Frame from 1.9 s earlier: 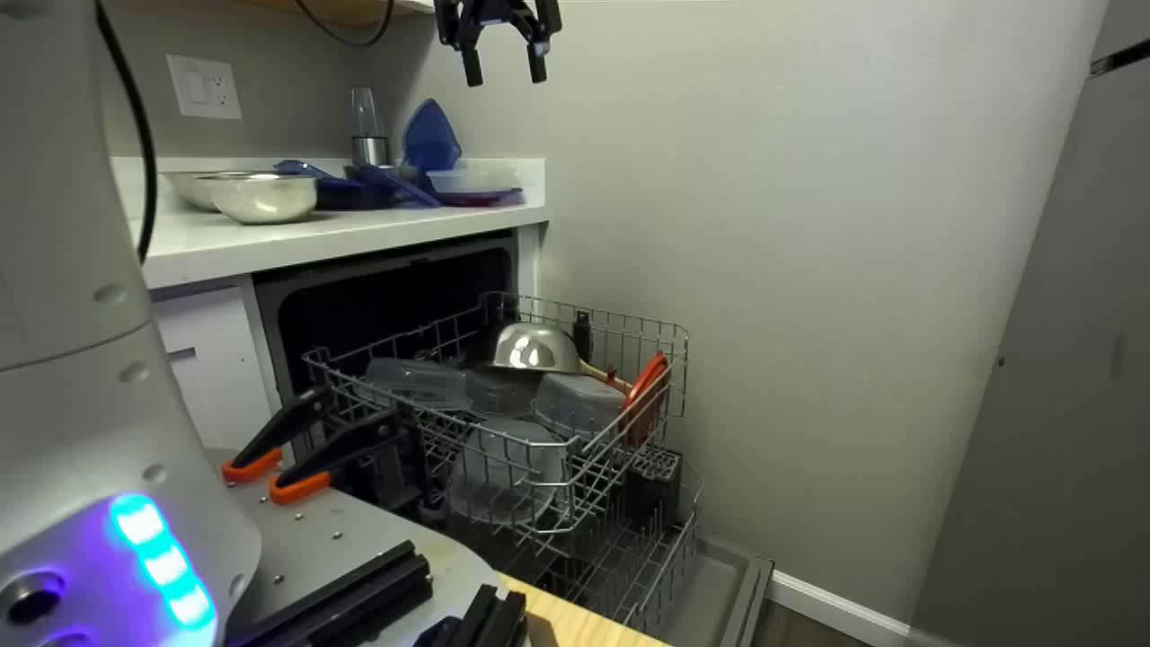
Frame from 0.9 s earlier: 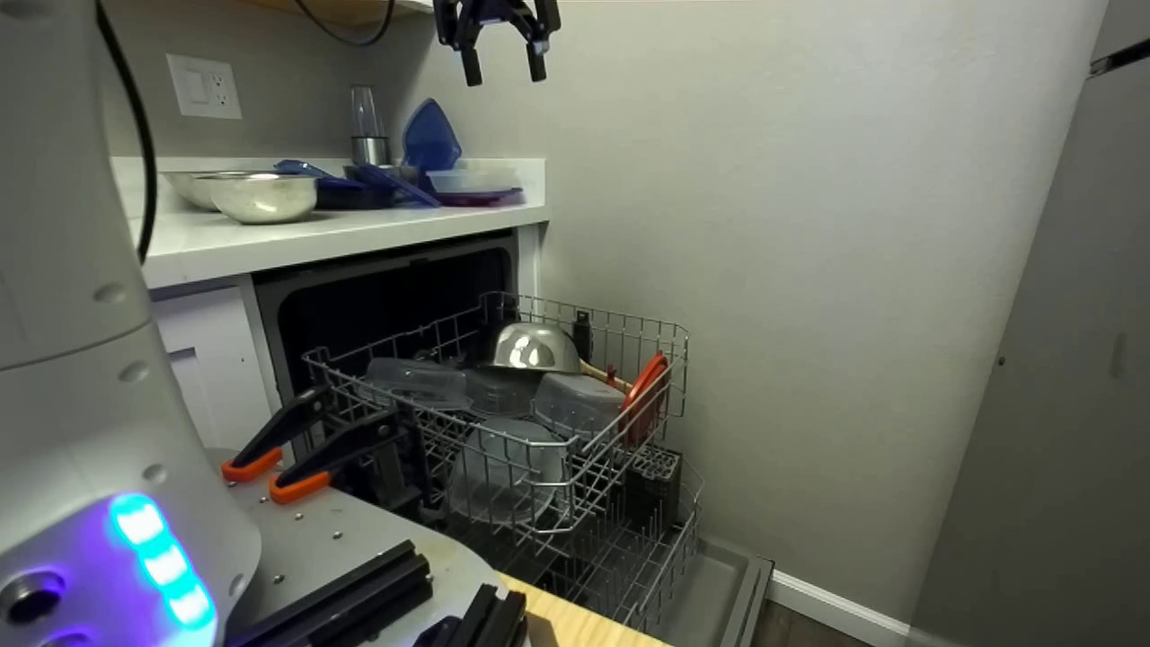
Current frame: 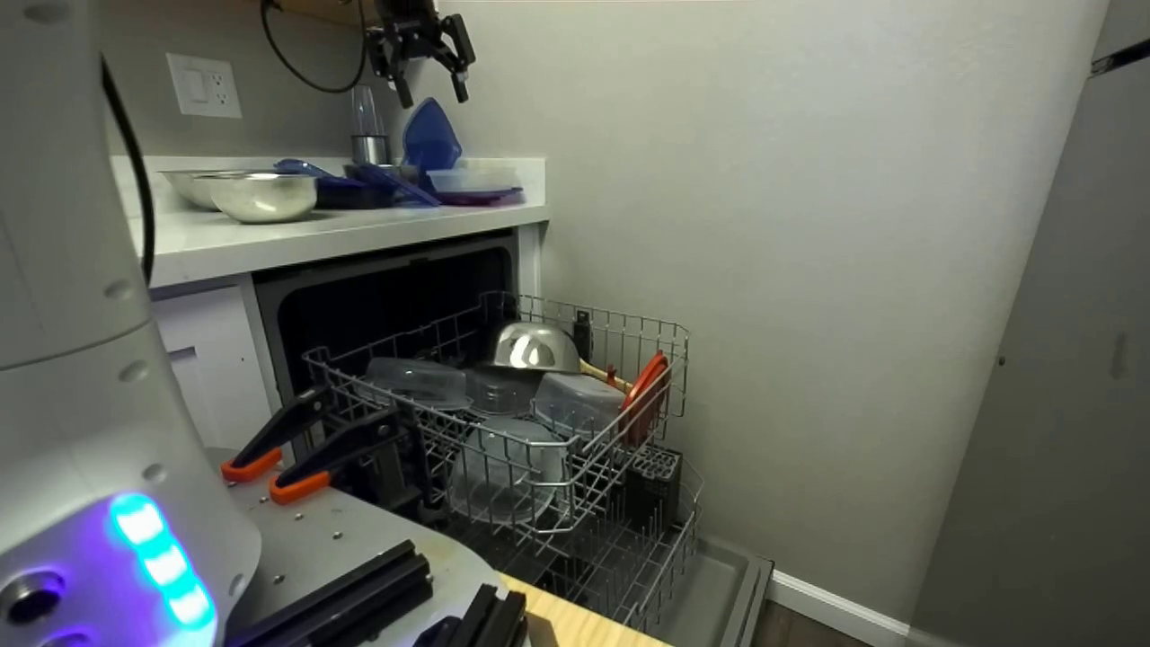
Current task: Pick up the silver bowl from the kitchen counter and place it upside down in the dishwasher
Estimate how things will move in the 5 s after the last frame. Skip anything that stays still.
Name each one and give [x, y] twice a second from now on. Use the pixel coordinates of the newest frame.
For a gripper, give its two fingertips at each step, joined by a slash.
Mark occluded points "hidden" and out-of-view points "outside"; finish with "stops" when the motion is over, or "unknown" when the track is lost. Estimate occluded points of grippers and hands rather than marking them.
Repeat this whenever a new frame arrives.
gripper: [461, 102]/[411, 108] [427, 125]/[378, 126] [392, 143]/[341, 142] [365, 160]/[311, 143] [370, 183]/[321, 155] [365, 188]/[318, 157] [360, 194]/[314, 161] [345, 209]/[306, 169] [329, 198]/[296, 152] [307, 194]/[278, 148] [336, 204]/[301, 165]

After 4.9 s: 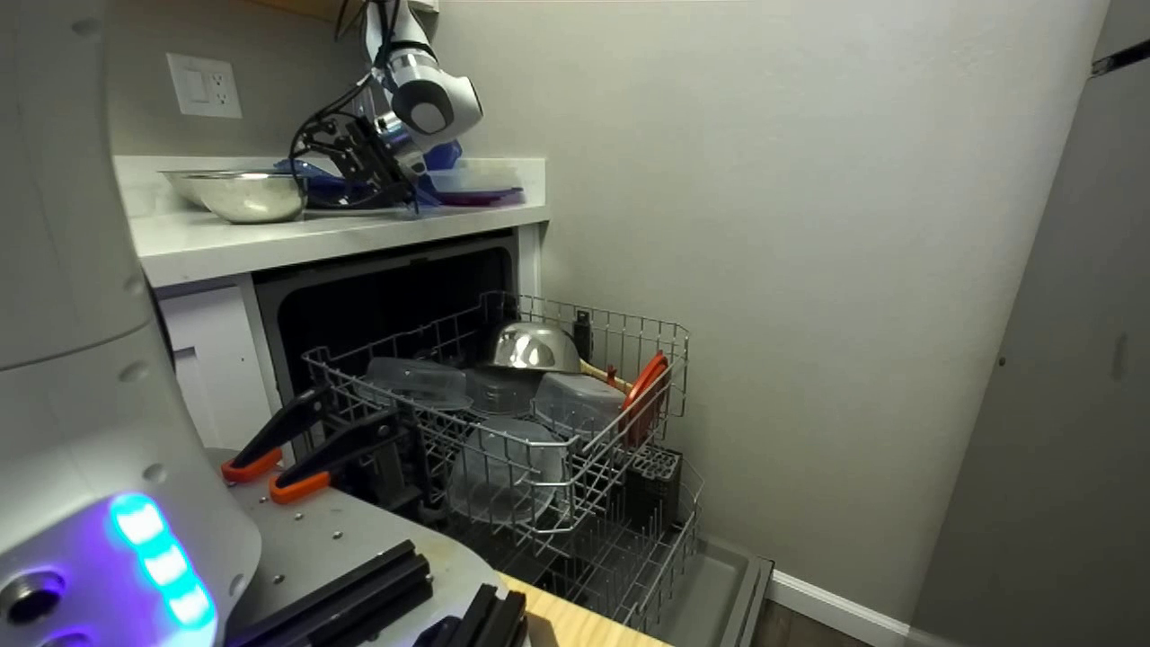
silver bowl: [250, 198] [250, 198] [250, 198] [250, 198] [250, 198] [241, 192] [236, 187] [262, 177] [314, 157] [350, 158] [379, 171]
gripper: [325, 204]/[292, 161] [352, 195]/[314, 160] [359, 189]/[315, 159] [329, 189]/[280, 158] [315, 195]/[273, 171] [299, 196]/[282, 186] [303, 192]/[297, 189] [324, 182]/[318, 179] [372, 150]/[366, 148] [395, 144]/[390, 142] [413, 153]/[407, 150]

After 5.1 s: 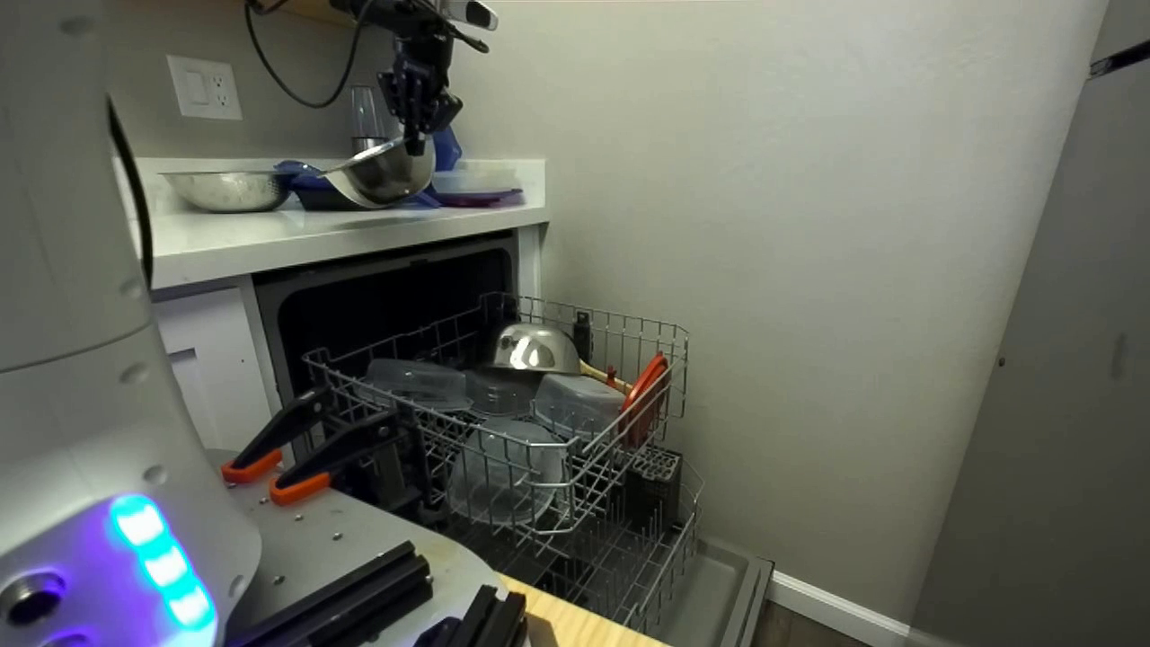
silver bowl: [383, 173] [416, 189] [441, 196] [458, 205] [464, 222] [467, 234] [489, 229] [517, 231] [552, 244] [571, 246] [578, 235]
gripper: [415, 156]/[410, 153] [442, 171]/[436, 169] [488, 156]/[483, 158] [467, 165]/[462, 168] [472, 183]/[467, 187] [477, 187]/[473, 191] [482, 186]/[478, 191] [512, 176]/[509, 181] [540, 193]/[538, 199] [559, 196]/[557, 202] [566, 179]/[565, 186]

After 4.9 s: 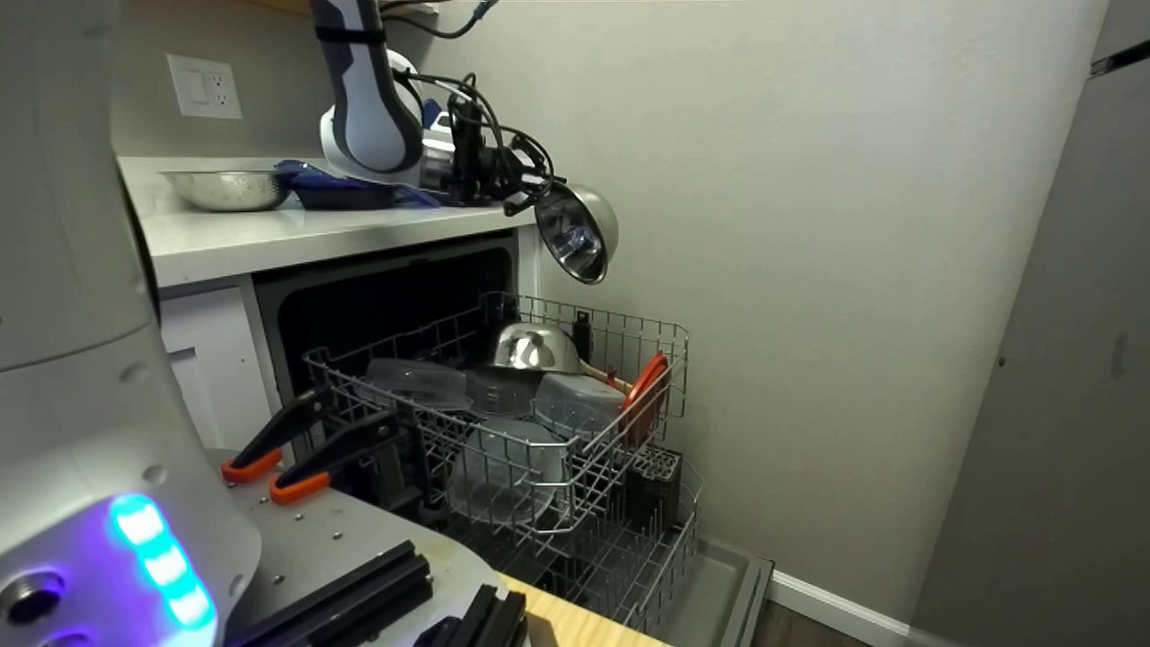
silver bowl: [577, 234] [582, 239] [582, 239] [576, 243] [568, 261] [559, 281] [552, 302] [553, 325] [554, 330] [543, 327] [538, 329]
gripper: [563, 181]/[563, 187] [576, 188]/[575, 194] [575, 189]/[575, 195] [572, 191]/[571, 197] [541, 219]/[541, 225] [537, 243]/[536, 249] [542, 254]/[542, 260] [542, 277]/[542, 283] [548, 281]/[548, 287] [538, 274]/[538, 280] [534, 277]/[533, 283]

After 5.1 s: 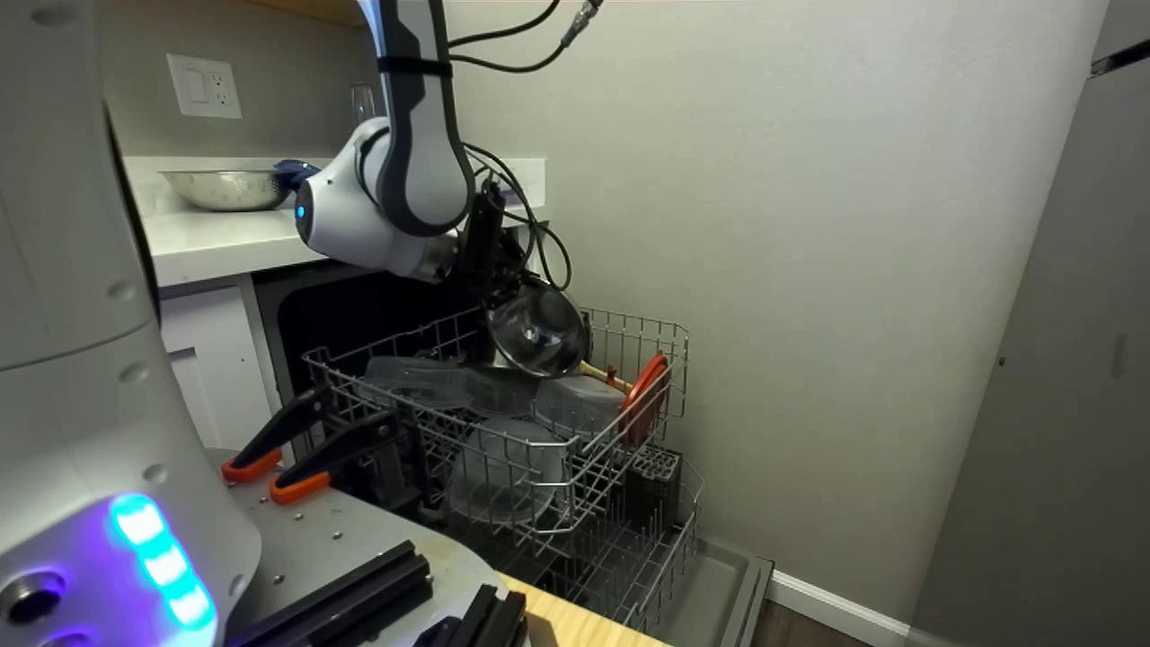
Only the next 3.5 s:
silver bowl: [537, 329] [536, 342] [527, 349] [522, 352] [521, 361] [499, 427] [495, 442] [494, 444]
gripper: [534, 277]/[533, 283] [533, 291]/[532, 297] [518, 291]/[518, 297] [514, 300]/[514, 306] [482, 316]/[479, 335] [458, 319]/[449, 359] [472, 298]/[460, 344] [479, 283]/[466, 329]

